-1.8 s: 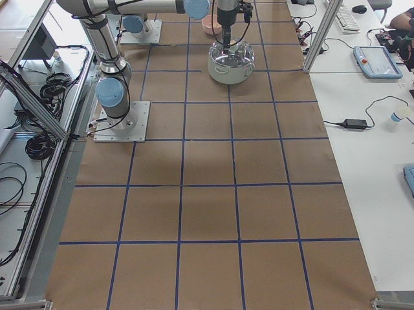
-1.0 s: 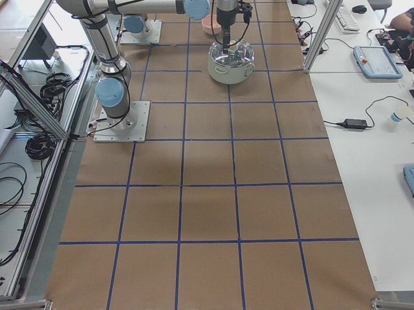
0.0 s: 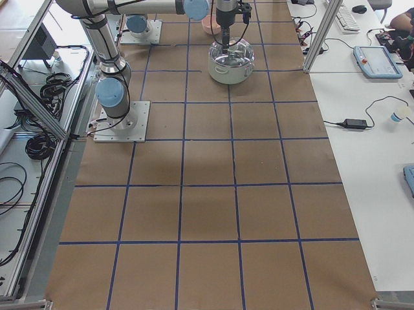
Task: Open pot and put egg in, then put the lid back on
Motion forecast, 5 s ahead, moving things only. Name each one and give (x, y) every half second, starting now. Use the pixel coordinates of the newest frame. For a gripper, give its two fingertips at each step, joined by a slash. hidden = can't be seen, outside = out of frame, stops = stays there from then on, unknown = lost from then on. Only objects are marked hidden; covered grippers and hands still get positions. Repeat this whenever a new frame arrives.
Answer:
robot's left gripper: outside (214, 0)/(223, 5) (209, 10)/(220, 13) (207, 16)/(219, 19) (207, 17)/(220, 18) (207, 18)/(220, 19) (206, 20)/(219, 22) stops
robot's right gripper: (224, 40)/(225, 53) (224, 39)/(225, 53) (225, 38)/(225, 52) (228, 29)/(228, 42) (230, 21)/(230, 34) (231, 30)/(231, 42) (231, 36)/(231, 48) (232, 37)/(232, 49) (231, 39)/(231, 50) (231, 43)/(230, 49) (233, 41)/(233, 47)

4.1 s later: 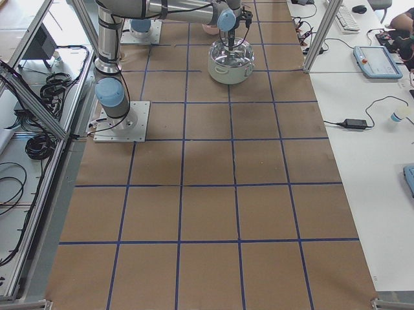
robot's left gripper: (207, 22)/(220, 23) (207, 22)/(219, 24) (207, 24)/(219, 25) (208, 25)/(218, 26) (209, 26)/(217, 26) (210, 26)/(217, 26) (211, 25)/(218, 26) (215, 20)/(222, 20) (221, 12)/(228, 12) (225, 17)/(233, 17) (229, 30)/(237, 29)
robot's right gripper: (231, 40)/(230, 50) (231, 43)/(231, 49) (234, 40)/(234, 46) (239, 35)/(239, 41) (238, 37)/(238, 44) (235, 43)/(236, 51) (235, 48)/(236, 56) stops

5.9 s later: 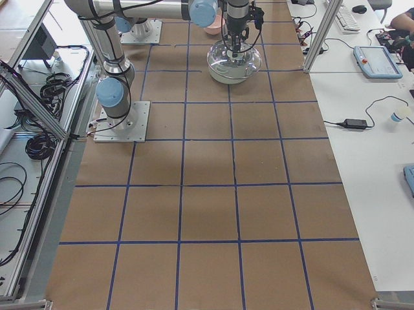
glass pot lid: (234, 59) (234, 59) (234, 58) (233, 56) (232, 54) (233, 47) (234, 40) (233, 43) (233, 45) (232, 48) (232, 49)
robot's left gripper: (237, 48)/(245, 46) (240, 53)/(248, 49) (239, 55)/(248, 52) (237, 50)/(251, 44) (231, 32)/(246, 27) (224, 7)/(239, 6) outside outside outside outside outside
robot's right gripper: (234, 48)/(235, 56) (234, 48)/(235, 56) (234, 48)/(235, 56) (234, 47)/(235, 55) (231, 44)/(232, 52) (231, 38)/(232, 45) (233, 31)/(234, 38) (233, 33)/(234, 40) (233, 36)/(233, 42) (231, 39)/(232, 46) (231, 40)/(231, 47)

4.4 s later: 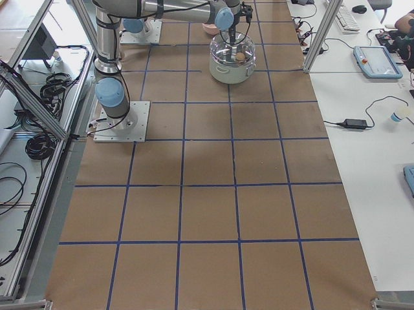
robot's right gripper: (232, 38)/(232, 45) (231, 40)/(231, 47) (231, 41)/(232, 47) (231, 41)/(232, 48) (231, 42)/(232, 48) (232, 41)/(232, 48) (232, 41)/(233, 48) (238, 37)/(239, 46) (241, 35)/(241, 48) (236, 43)/(236, 57) (228, 42)/(228, 57)

